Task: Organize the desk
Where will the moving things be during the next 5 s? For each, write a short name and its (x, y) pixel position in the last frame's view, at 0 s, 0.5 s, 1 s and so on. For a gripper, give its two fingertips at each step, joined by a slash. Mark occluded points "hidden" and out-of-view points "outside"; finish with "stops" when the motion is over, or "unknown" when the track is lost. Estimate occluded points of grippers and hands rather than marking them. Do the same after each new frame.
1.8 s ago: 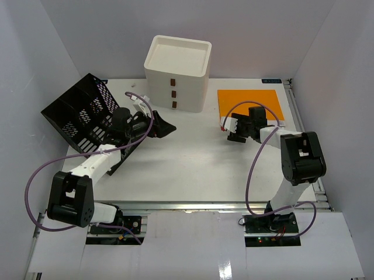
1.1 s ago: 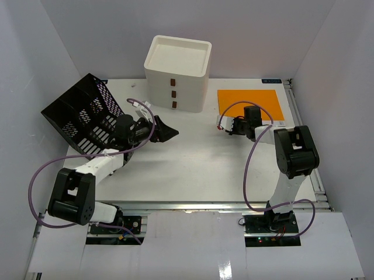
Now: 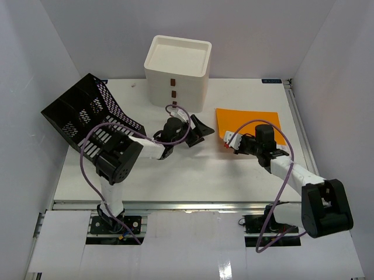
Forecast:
orange folder: (250, 128) (245, 133) (245, 137) (234, 137) (193, 127) (148, 115) (111, 91) (87, 87) (84, 90) (93, 84) (103, 73)
robot's left gripper: (204, 139)/(214, 131) (216, 141)/(224, 134) (220, 139)/(221, 139) (213, 136)/(214, 136) (172, 132)/(173, 132) (135, 117)/(137, 116) (106, 95)/(108, 94) (86, 96)/(88, 95) (79, 102)/(81, 101) (97, 95)/(100, 94) (95, 84)/(97, 83)
robot's right gripper: (233, 141)/(233, 141) (228, 146)/(228, 146) (226, 152)/(227, 150) (229, 152)/(236, 134) (234, 149)/(245, 130) (235, 149)/(247, 130) stops

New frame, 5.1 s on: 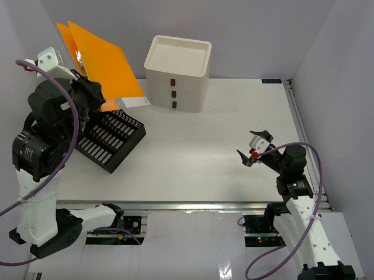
orange folder: (104, 72) (96, 82) (92, 90) (99, 103) (108, 103) (105, 102) stops
robot's left gripper: (95, 84)/(97, 83) (93, 92)/(95, 91) (87, 100)/(89, 99) (96, 111)/(98, 109) (104, 100)/(106, 99) (96, 98)/(98, 97) (93, 88)/(95, 86) (92, 86)/(94, 85) (89, 87)/(91, 86) (86, 90)/(88, 89) (87, 89)/(88, 88)

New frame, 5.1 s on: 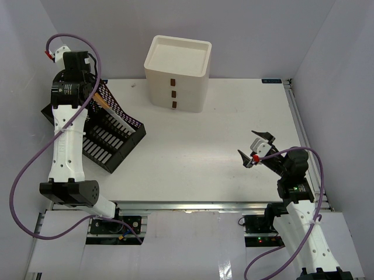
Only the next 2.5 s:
robot's left gripper: (87, 89)/(88, 87) (88, 92)/(90, 91) (88, 101)/(105, 88) (90, 92)/(108, 79) (147, 121)/(159, 120) (153, 146)/(166, 156)
robot's right gripper: (238, 149)/(251, 131) (238, 149)/(251, 131) (238, 149)/(251, 131) (240, 149)/(253, 131) (246, 144)/(262, 133) (254, 141)/(272, 137)

